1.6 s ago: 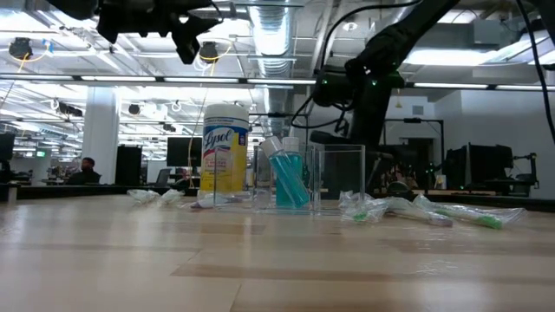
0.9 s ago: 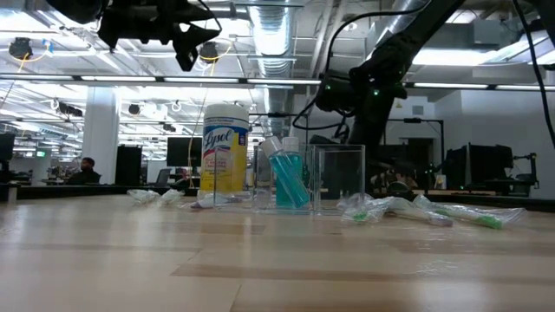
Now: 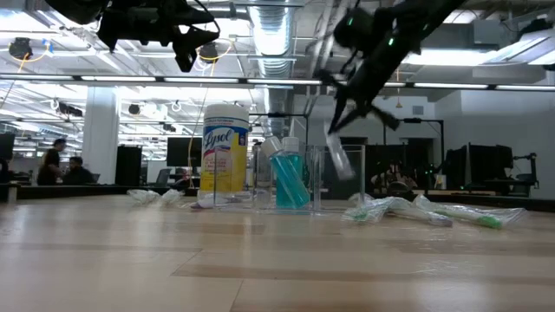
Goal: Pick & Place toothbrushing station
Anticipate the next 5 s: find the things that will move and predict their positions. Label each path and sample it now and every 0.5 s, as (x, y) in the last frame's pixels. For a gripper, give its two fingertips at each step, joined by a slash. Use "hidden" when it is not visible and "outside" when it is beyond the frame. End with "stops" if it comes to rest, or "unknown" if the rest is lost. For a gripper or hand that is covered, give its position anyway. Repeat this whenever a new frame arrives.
wrapped purple toothbrush: (337, 152) (343, 94) (341, 68) (330, 89) (334, 116) (339, 141) (333, 148) (330, 153) stops
robot's left gripper: (218, 34)/(214, 20) (219, 35)/(214, 21) (219, 37)/(215, 23) (219, 37)/(215, 23) (215, 56)/(212, 42) stops
robot's right gripper: (327, 134)/(327, 134) (346, 51)/(346, 51) (343, 39)/(343, 39) (333, 58)/(333, 58) (333, 70)/(333, 70) (328, 99)/(328, 99) (316, 68)/(334, 88) (367, 77)/(386, 91) (369, 127)/(392, 135) (339, 174)/(363, 182) (350, 184)/(372, 190)

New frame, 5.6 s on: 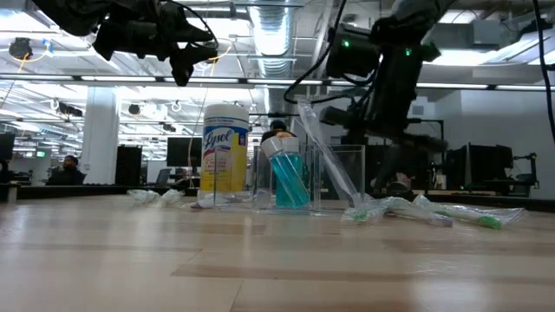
wrapped purple toothbrush: (409, 211) (396, 181) (382, 152) (368, 129) (352, 134) (336, 139) (322, 144) (318, 148) (319, 140) (318, 130) (317, 135)
wrapped green toothbrush: (375, 211) (379, 209) (383, 208) (387, 206) stops
small blue mouthwash bottle: (285, 172) (285, 172) (285, 172) (285, 172) (285, 172) (285, 172) (284, 172) (280, 172) (276, 172) stops
robot's left gripper: (216, 52)/(213, 38) (216, 52)/(213, 38) (216, 52)/(213, 38) (216, 52)/(213, 38) (217, 54)/(214, 40) (217, 56)/(215, 43) (217, 57)/(215, 44) (218, 57)/(215, 45) (218, 59)/(215, 47) (218, 60)/(215, 48) (203, 99)/(204, 88)
robot's right gripper: (351, 186)/(373, 192) (366, 205)/(381, 210) (367, 178)/(367, 178) (370, 102)/(370, 102) (358, 40)/(358, 40) (344, 51)/(344, 51) (328, 86)/(328, 86) (326, 98)/(326, 98) (317, 88)/(323, 95) (323, 25)/(338, 51) outside

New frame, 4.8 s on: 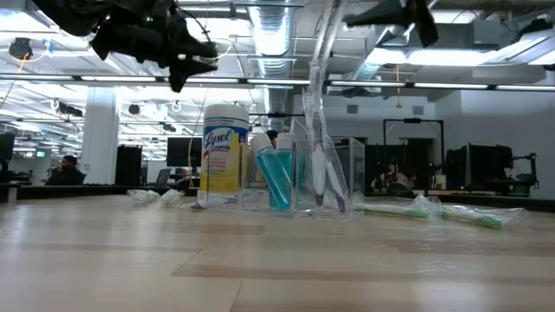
wrapped green toothbrush: (144, 197) (144, 197) (144, 197) (144, 197) (143, 196) (145, 193) (176, 146) (227, 54) (262, 23) (246, 74) (231, 99)
robot's left gripper: (217, 68)/(217, 56) (186, 116)/(181, 110) (165, 149)/(151, 152) (150, 183)/(134, 187) (144, 192)/(129, 194) (131, 196)/(131, 196) (190, 121)/(190, 121) (232, 15)/(232, 15) outside (247, 16)/(247, 16) (230, 51)/(230, 51)
robot's right gripper: outside/(346, 23) outside outside outside outside outside outside outside stops

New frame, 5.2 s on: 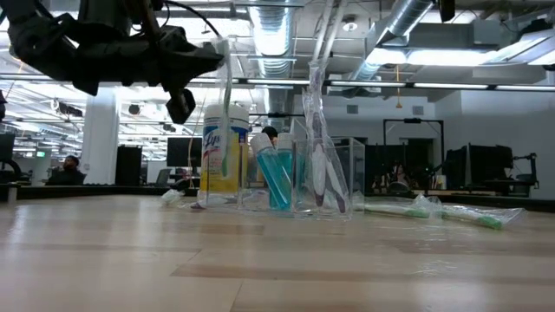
wrapped green toothbrush: (225, 109) (224, 119) (229, 128) (248, 136) stops
wrapped green toothbrush: (172, 198) (172, 198) (172, 198) (172, 198) (172, 198) (172, 198) (172, 198) (173, 199) (162, 179) (226, 61) (263, 59)
robot's left gripper: (224, 60)/(224, 60) (218, 83)/(218, 81) (218, 94)/(212, 64) (197, 141)/(189, 121) (201, 152)/(190, 151) (168, 170)/(154, 172) (172, 172)/(156, 175) (176, 203)/(160, 207) (204, 162)/(204, 162) (244, 16)/(244, 16) (280, 3)/(280, 3)

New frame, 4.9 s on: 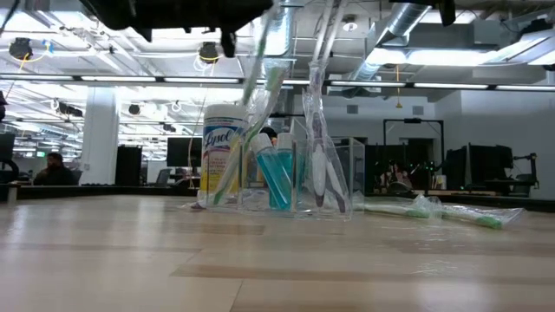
wrapped green toothbrush: (261, 52) (271, 87) (254, 118) (239, 134) (239, 118) (244, 126) stops
wrapped purple toothbrush: (219, 200) (219, 200) (219, 200) (219, 200) (219, 200) (219, 200) (219, 200) (219, 200) (222, 191) (241, 146) (259, 101)
robot's left gripper: (272, 4)/(272, 4) (291, 28)/(291, 28) (273, 63)/(273, 63) (250, 76)/(250, 75) (247, 71)/(240, 51) (243, 84)/(236, 65) (216, 157)/(219, 151) (198, 190)/(199, 188) (207, 191)/(208, 190) (207, 195)/(207, 195) (238, 82)/(238, 82)
robot's right gripper: outside outside outside outside/(384, 4) outside/(378, 8) outside/(378, 8) outside/(378, 8) outside/(378, 12) outside/(378, 12) outside/(378, 12) outside/(374, 7)

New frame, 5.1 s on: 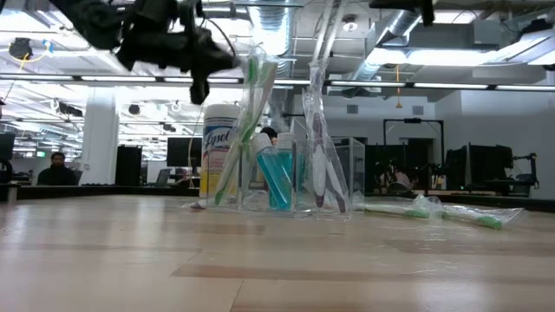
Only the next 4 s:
wrapped purple toothbrush: (263, 92) (273, 69) (284, 46) (293, 29) (294, 34) (293, 39) (284, 36) (287, 34) hidden
robot's left gripper: (242, 64)/(242, 64) (263, 15)/(263, 15) outside outside outside outside outside (273, 9)/(271, 1) (238, 40)/(237, 34)
robot's right gripper: outside/(368, 6) (318, 0)/(324, 9) (296, 12)/(302, 20) (287, 6)/(292, 16) (285, 2)/(290, 13) outside/(287, 8) (287, 6)/(287, 7) (291, 12)/(291, 12) outside

